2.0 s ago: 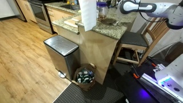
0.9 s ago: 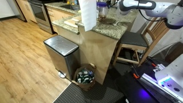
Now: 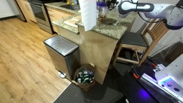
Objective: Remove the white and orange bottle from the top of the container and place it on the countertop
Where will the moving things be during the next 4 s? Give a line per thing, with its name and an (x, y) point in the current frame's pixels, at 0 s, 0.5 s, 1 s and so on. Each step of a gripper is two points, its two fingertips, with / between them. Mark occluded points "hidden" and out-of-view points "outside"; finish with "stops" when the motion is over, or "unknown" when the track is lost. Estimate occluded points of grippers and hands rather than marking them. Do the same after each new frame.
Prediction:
black robot gripper: (100, 1)/(103, 0) (99, 1)/(103, 0) (97, 1)/(100, 0) (97, 2)/(100, 0) (97, 2)/(100, 0) (96, 1)/(99, 0) (96, 2)/(100, 0) stops

